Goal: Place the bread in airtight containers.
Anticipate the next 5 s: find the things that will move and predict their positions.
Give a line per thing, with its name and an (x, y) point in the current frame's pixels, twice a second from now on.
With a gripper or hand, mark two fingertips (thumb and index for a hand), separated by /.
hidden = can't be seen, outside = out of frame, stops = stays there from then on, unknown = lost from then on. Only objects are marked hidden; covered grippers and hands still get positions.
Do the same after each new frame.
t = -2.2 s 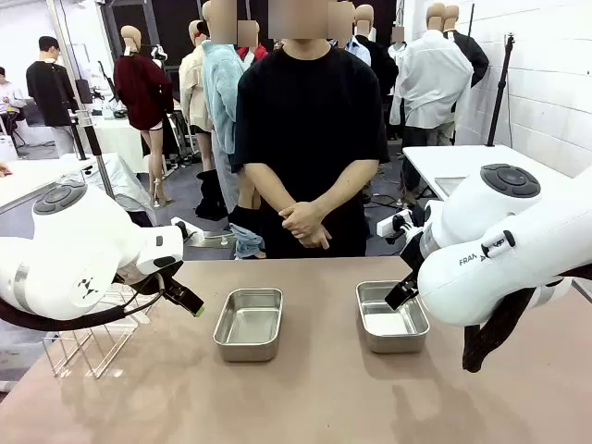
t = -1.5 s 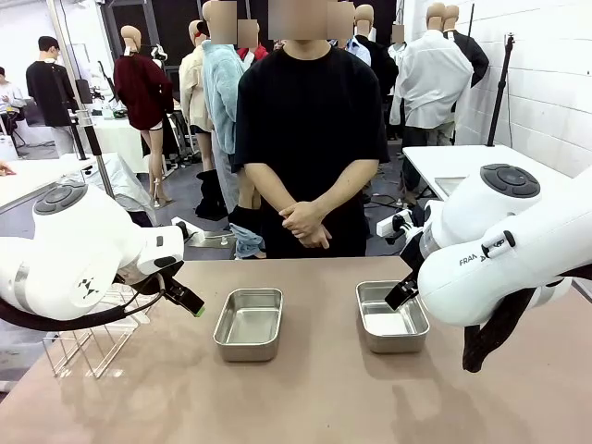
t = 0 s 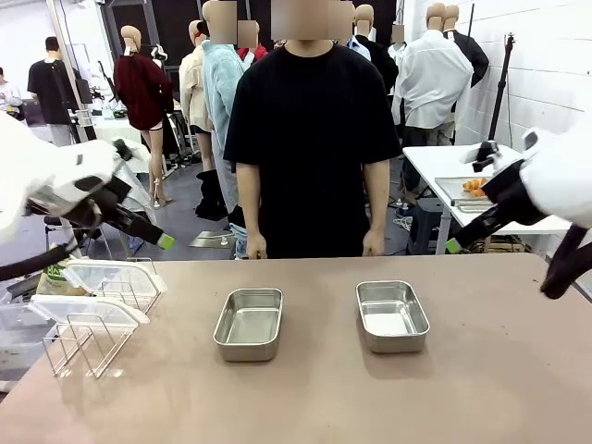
flat metal baking tray: (477, 193) (477, 193) (477, 193) (477, 193) (477, 193) (477, 193) (477, 193) (460, 194) (413, 198) (308, 213) (290, 217)
golden croissant: (481, 191) (481, 191) (481, 191) (481, 191) (481, 191) (481, 191) (481, 191) (461, 191) (406, 194) (286, 208) (269, 212)
golden croissant: (476, 185) (476, 185) (476, 185) (476, 185) (476, 185) (476, 185) (476, 185) (466, 185) (428, 189) (326, 208) (308, 211)
metal serving tongs: (477, 202) (477, 202) (477, 202) (477, 202) (477, 202) (477, 202) (477, 202) (446, 199) (377, 196) (255, 203) (238, 206)
hand on the left: (265, 258)/(257, 264) (265, 258)/(258, 264) (266, 257)/(259, 264) (267, 257)/(260, 264) (273, 257)/(265, 263) (403, 218)/(397, 228) (480, 197)/(480, 209) (448, 195)/(445, 207) (366, 193)/(356, 205) (251, 191)/(239, 202) (236, 195)/(223, 206)
hand on the right: (364, 254)/(372, 261) (365, 254)/(373, 260) (366, 254)/(374, 260) (367, 253)/(375, 259) (369, 250)/(375, 255) (418, 195)/(429, 195) (449, 171)/(459, 170) (455, 173)/(464, 174) (442, 179)/(453, 180) (371, 202)/(383, 205) (353, 204)/(365, 208)
robot's right gripper: (477, 232)/(447, 248) (485, 220)/(460, 234) (478, 232)/(454, 246) (472, 236)/(448, 251) stops

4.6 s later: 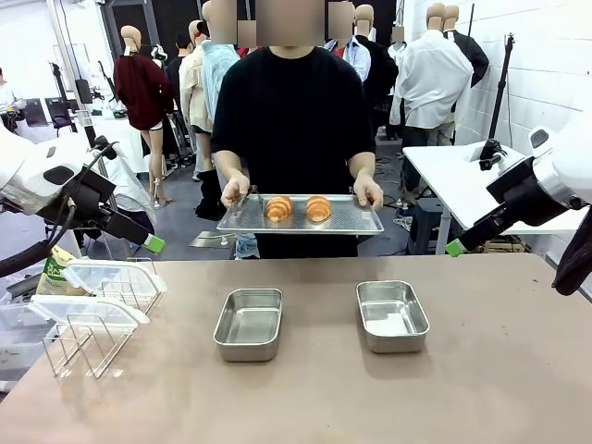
flat metal baking tray: (301, 214) (287, 217) (309, 209) stops
golden croissant: (278, 209) (266, 213) (287, 204) stops
golden croissant: (318, 209) (305, 212) (326, 203) stops
metal serving tongs: (248, 203) (236, 207) (258, 199) stops
hand on the right: (364, 203)/(376, 206) (351, 204)/(363, 209) (371, 194)/(382, 198) stops
robot's left gripper: (159, 250)/(136, 238) (159, 250)/(136, 238) (159, 250)/(136, 238) (165, 256)/(141, 245) (217, 284)/(186, 279) (216, 286)/(177, 283) (218, 298)/(179, 297) (228, 306)/(189, 305) (234, 314)/(196, 314) (237, 317)/(199, 318) (237, 319)/(199, 320)
robot's right gripper: (473, 236)/(449, 251) (473, 236)/(449, 251) (473, 236)/(449, 251) (476, 232)/(450, 248) (466, 260)/(431, 271) (453, 277)/(414, 286) (446, 298)/(408, 306) (447, 307)/(409, 313) (444, 314)/(406, 319) (448, 317)/(411, 321) (443, 311)/(406, 314)

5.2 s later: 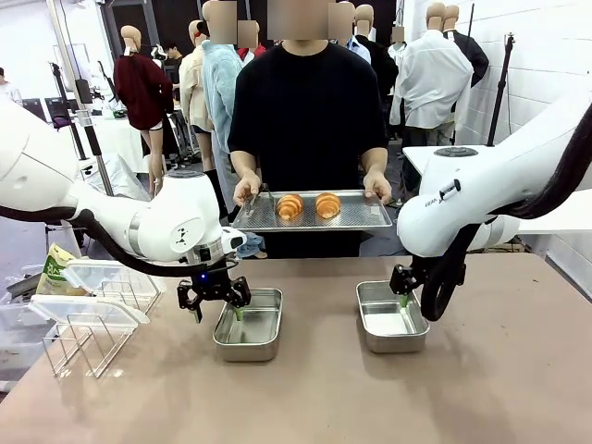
stainless steel container: (248, 325) (248, 325) (248, 325) (248, 325) (247, 325) (244, 324) (241, 325) (240, 325) (240, 325) (244, 318) (241, 302)
stainless steel container: (392, 316) (392, 316) (392, 316) (392, 316) (392, 316) (394, 317) (396, 318) (397, 318) (397, 318) (398, 315) (403, 293)
robot's left gripper: (238, 320)/(201, 321) (240, 320)/(203, 319) (239, 319)/(203, 318) (239, 319)/(202, 319) (236, 321)/(206, 320) (228, 324)/(215, 323) (223, 323)/(221, 323) (222, 322)/(221, 322) (222, 322)/(221, 322) (229, 320)/(228, 320) (220, 299)/(218, 299)
robot's right gripper: (441, 300)/(403, 304) (442, 301)/(404, 305) (443, 304)/(404, 307) (440, 307)/(401, 309) (438, 316)/(401, 318) (430, 318)/(410, 319) (421, 321)/(420, 321) (421, 320)/(420, 321) (421, 321)/(420, 321) (423, 322)/(422, 322) (428, 301)/(426, 301)

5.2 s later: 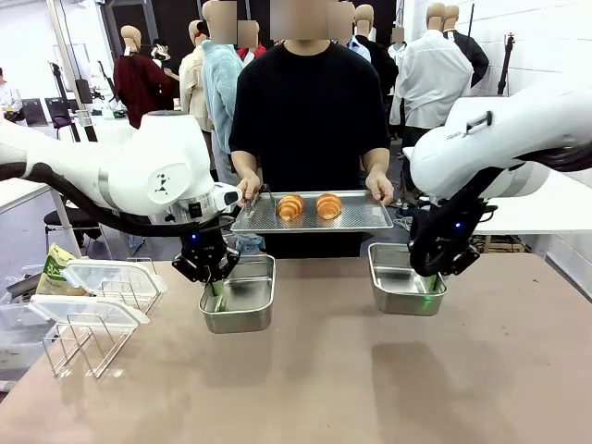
stainless steel container: (238, 294) (229, 276) stops
stainless steel container: (406, 279) (419, 270) (422, 264) (419, 258) stops
flat metal baking tray: (313, 212) (312, 211) (312, 211) (313, 211) (312, 211) (313, 211) (314, 215) (321, 224) (323, 225) (330, 221) (327, 218)
golden croissant: (290, 207) (290, 207) (290, 207) (290, 207) (290, 206) (288, 207) (288, 210) (290, 222) (278, 191) (247, 253) (245, 262)
metal serving tongs: (261, 201) (260, 201) (260, 201) (261, 201) (260, 200) (257, 199) (253, 199) (281, 196) (273, 179) (249, 213) (260, 207)
hand on the left: (249, 196)/(242, 204) (249, 195)/(241, 203) (250, 195)/(242, 203) (251, 194)/(242, 203) (250, 194)/(242, 203) (253, 192)/(241, 201) (260, 192)/(242, 200) (284, 181)/(266, 194) (275, 166)/(259, 179) (260, 188)/(239, 196) (266, 188)/(248, 196)
hand on the right: (377, 198)/(387, 202) (376, 197)/(386, 201) (376, 197)/(386, 201) (376, 197)/(387, 201) (375, 197)/(386, 201) (373, 197)/(383, 200) (371, 197)/(380, 198) (366, 199)/(375, 199) (371, 198)/(379, 199) (378, 194)/(386, 195) (377, 194)/(385, 195)
robot's left gripper: (216, 295)/(215, 295) (206, 275)/(205, 275) stops
robot's right gripper: (433, 289)/(431, 288) (448, 277)/(446, 277) (452, 269)/(450, 269) (448, 263)/(447, 263) stops

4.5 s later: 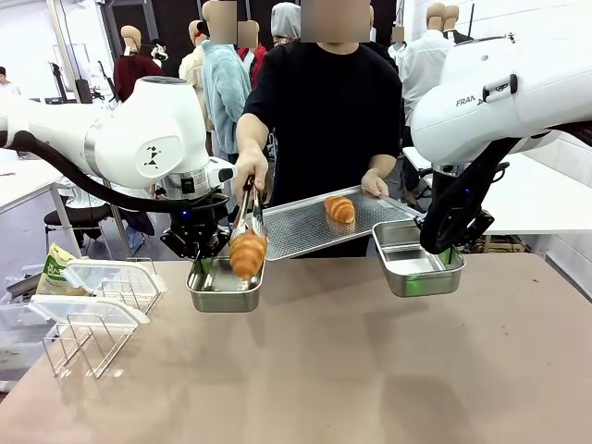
stainless steel container: (228, 273) (228, 273) (228, 273) (228, 273) (228, 273) (228, 273) (231, 281) (236, 302) (238, 316) (237, 319) (236, 320)
flat metal baking tray: (330, 221) (327, 218) (324, 215) (320, 211) (316, 207) (312, 202) stops
golden croissant: (247, 253) (245, 262) (242, 271) (241, 275) (241, 275) (241, 275) (244, 282) (249, 305) (250, 318) stops
golden croissant: (339, 209) (337, 207) (334, 205) (331, 202) (327, 198) (323, 193) stops
metal serving tongs: (249, 213) (260, 207) (271, 201) (274, 197) (271, 194) (268, 191) stops
hand on the left: (260, 188)/(239, 196) (266, 188)/(248, 196) (273, 188)/(256, 196) (275, 187)/(259, 195) (274, 185)/(257, 193) stops
hand on the right: (378, 194)/(386, 195) (377, 194)/(385, 195) (375, 194)/(383, 195) (372, 192)/(381, 193) (369, 188)/(378, 189) (365, 184)/(374, 185) stops
robot's left gripper: (204, 272)/(203, 272) (204, 272)/(203, 272) (204, 272)/(203, 272) (204, 272)/(203, 272) (204, 272)/(203, 272) (204, 272)/(203, 272) (206, 276)/(204, 276) (218, 301)/(217, 301) (217, 316)/(215, 316) (216, 315)/(213, 315) (223, 314)/(205, 314)

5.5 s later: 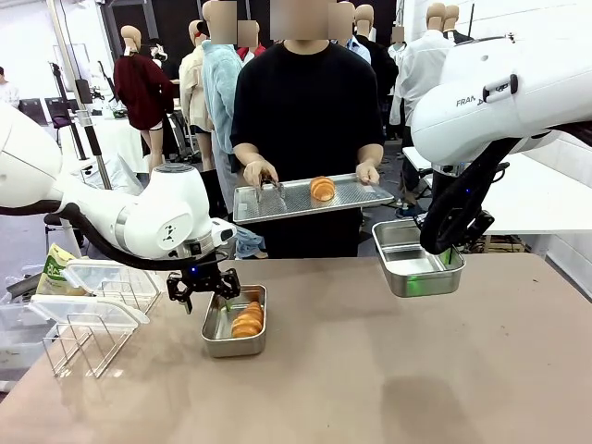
flat metal baking tray: (312, 198) (311, 199) (311, 199) (312, 199) (314, 200) (314, 204) (315, 209) (315, 214) (328, 210) stops
golden croissant: (322, 189) (322, 190) (322, 190) (323, 190) (324, 191) (325, 187) (327, 183) (328, 179) (383, 213) (408, 248) (408, 259)
metal serving tongs: (269, 189) (268, 190) (269, 190) (270, 185) (270, 179) (282, 176) (294, 173) (305, 170) (355, 187) (376, 196) (370, 187)
hand on the left: (276, 180)/(257, 189) (276, 181)/(257, 190) (276, 181)/(257, 190) (274, 176)/(257, 186) (273, 170)/(256, 180) (281, 166)/(267, 177) (290, 162)/(277, 174) (299, 158)/(288, 171) (342, 164)/(328, 178) (365, 167)/(350, 183) (361, 163)/(345, 177)
hand on the right: (365, 180)/(375, 182) (365, 181)/(375, 182) (365, 181)/(375, 182) (366, 182)/(375, 183) (366, 182)/(376, 183) (365, 183)/(374, 183) (364, 183)/(372, 184) (363, 184)/(371, 184) (373, 180)/(381, 180) (379, 179)/(387, 180) (377, 180)/(387, 183)
robot's left gripper: (227, 311)/(192, 312) (229, 311)/(191, 313) (229, 311)/(191, 313) (232, 300)/(194, 300) (203, 265)/(170, 257) (199, 264)/(171, 250) stops

